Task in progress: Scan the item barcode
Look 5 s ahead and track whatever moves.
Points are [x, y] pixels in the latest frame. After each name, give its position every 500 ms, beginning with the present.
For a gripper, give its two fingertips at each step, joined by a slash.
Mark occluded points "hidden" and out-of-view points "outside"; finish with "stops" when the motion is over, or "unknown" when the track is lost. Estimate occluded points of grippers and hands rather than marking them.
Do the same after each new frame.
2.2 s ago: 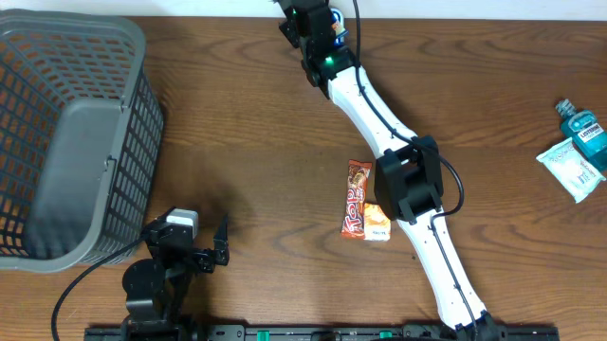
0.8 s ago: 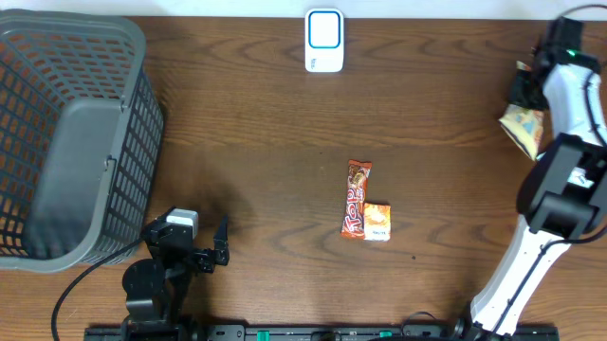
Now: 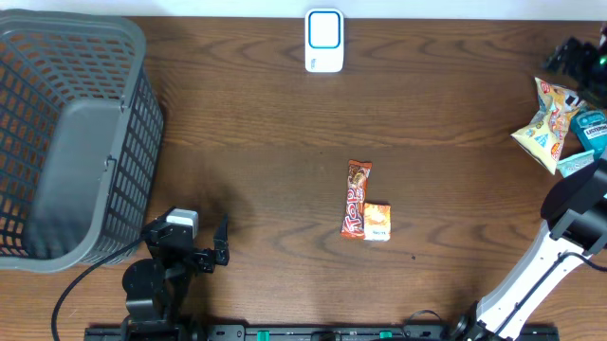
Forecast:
small orange and white packet: [377, 222] [377, 222] [377, 222] [377, 222] [377, 222] [377, 222] [377, 222] [375, 220] [373, 218] [368, 212] [369, 204]
robot's right gripper: [543, 57]/[577, 85] [523, 18]/[561, 48] [510, 81]/[567, 112] [417, 145]/[467, 169] [379, 212]/[421, 234] [381, 210]/[422, 235] [384, 222]/[406, 236] [374, 219]/[388, 228] [376, 224]/[388, 231] [377, 217]/[377, 217] [378, 200]/[378, 200]

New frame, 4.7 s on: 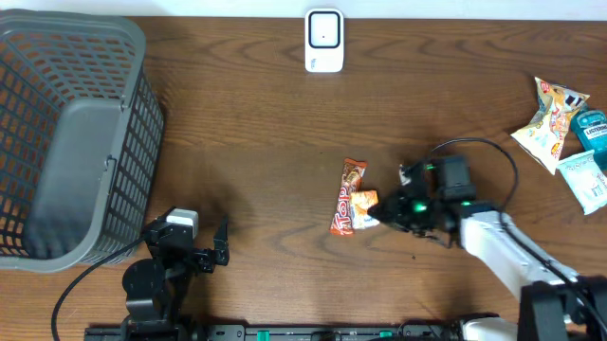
small orange and white packet: [364, 209] [373, 200] [370, 219] [366, 239] [366, 229] [363, 185] [356, 89] [351, 8] [348, 12] [344, 16] hidden
robot's right gripper: [371, 212]/[371, 212] [377, 204]/[377, 204] [371, 229]/[371, 229] [371, 242]/[371, 242] [371, 237]/[371, 237] [371, 179]/[371, 179] [361, 95]/[361, 95] [354, 1]/[354, 1] [325, 15]/[325, 15] [350, 24]/[350, 24] [438, 18]/[438, 18]

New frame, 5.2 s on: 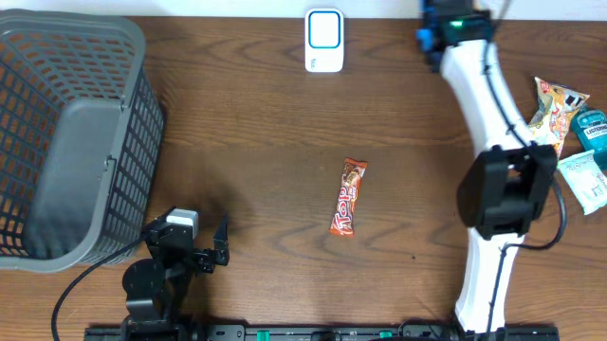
red candy bar: [348, 197] [348, 197] [348, 197] [348, 197] [348, 197] [342, 204] [336, 211] [338, 207] [346, 195] [354, 183] [355, 183]
robot's right gripper: [492, 34]/[492, 34] [520, 76]/[566, 80] [420, 54]/[472, 63] [313, 162]/[362, 162] [323, 220]/[367, 221] [333, 218]/[333, 218] [314, 236]/[314, 237] [330, 214]/[330, 215] [324, 201]/[324, 201] [341, 197]/[367, 199] [363, 186]/[363, 186]

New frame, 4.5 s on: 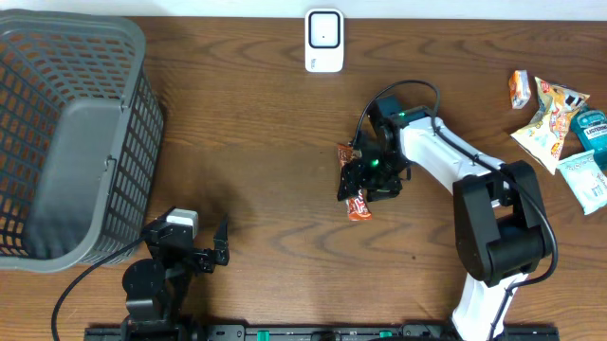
red candy bar: [354, 183] [355, 183] [360, 187] [372, 195] [372, 195] [375, 201] [374, 210] [373, 218] [373, 227] stops
robot's right gripper: [341, 197]/[367, 199] [363, 186]/[363, 186] [359, 205]/[359, 205] [371, 196]/[371, 196] [385, 195]/[385, 195] [383, 214]/[383, 214] [378, 203]/[378, 203] [383, 236]/[383, 236] [371, 210]/[375, 211] [345, 199]/[375, 201] [352, 212]/[374, 212]

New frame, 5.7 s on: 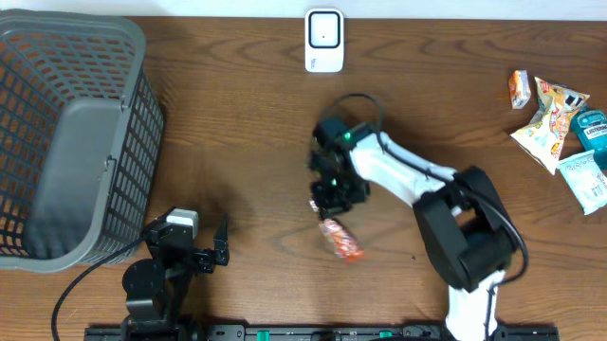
red candy bar: [336, 230] [305, 210] [315, 203] [329, 200] [337, 193] [340, 187] [315, 193] [313, 195] [311, 196] [308, 215] [299, 232]
robot's right gripper: [319, 218]/[319, 218] [291, 194]/[291, 194] [311, 188]/[311, 188] [324, 183]/[324, 183] [339, 174]/[339, 174] [332, 177]/[332, 177] [312, 188]/[320, 179] [296, 179]/[329, 157] [294, 196]/[314, 180] [301, 208]/[301, 208] [289, 218]/[289, 218]

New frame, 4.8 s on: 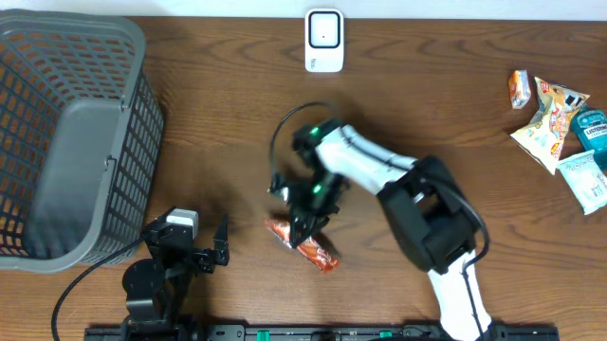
red candy bar: [302, 244] [296, 213] [295, 197] [306, 183] [333, 170] [377, 163] [403, 135] [381, 75] [345, 24] [345, 9] [369, 24]
robot's right gripper: [294, 244]/[294, 244] [285, 200]/[285, 200] [286, 196]/[286, 196] [299, 179]/[299, 179] [324, 162]/[324, 162] [387, 142]/[387, 142] [402, 140]/[402, 140] [364, 56]/[364, 56] [350, 19]/[350, 19] [343, 2]/[343, 2] [368, 5]/[368, 5]

